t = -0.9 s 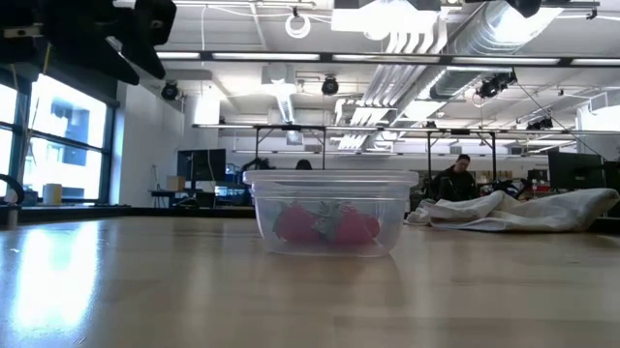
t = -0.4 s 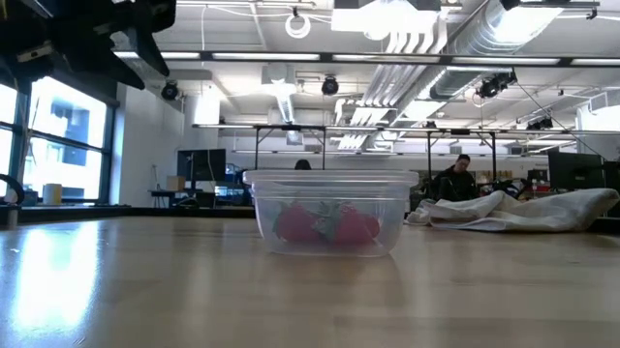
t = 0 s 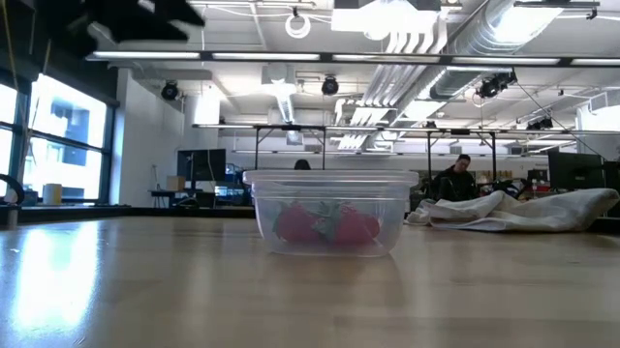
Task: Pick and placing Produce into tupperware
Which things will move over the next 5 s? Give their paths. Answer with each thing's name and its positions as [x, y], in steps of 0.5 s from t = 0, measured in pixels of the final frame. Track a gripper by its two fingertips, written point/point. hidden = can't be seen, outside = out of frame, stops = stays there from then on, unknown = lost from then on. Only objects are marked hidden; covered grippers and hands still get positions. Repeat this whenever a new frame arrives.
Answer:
robot's left gripper: [200, 37]/[185, 49] outside outside outside outside outside outside outside outside outside outside

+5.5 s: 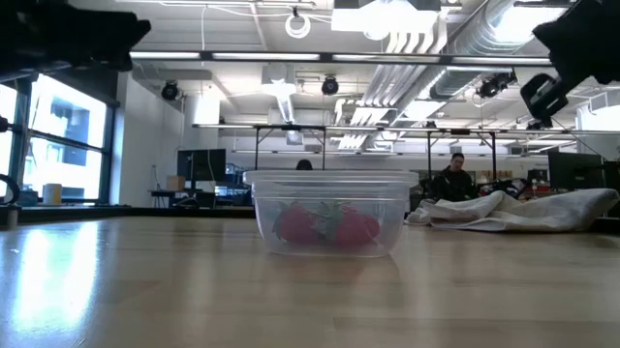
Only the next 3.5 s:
robot's left gripper: [149, 21]/[137, 14] [156, 75]/[143, 74] stops
robot's right gripper: [537, 31]/[537, 31] [532, 63]/[532, 63] [513, 97]/[513, 97] [509, 104]/[509, 104] stops

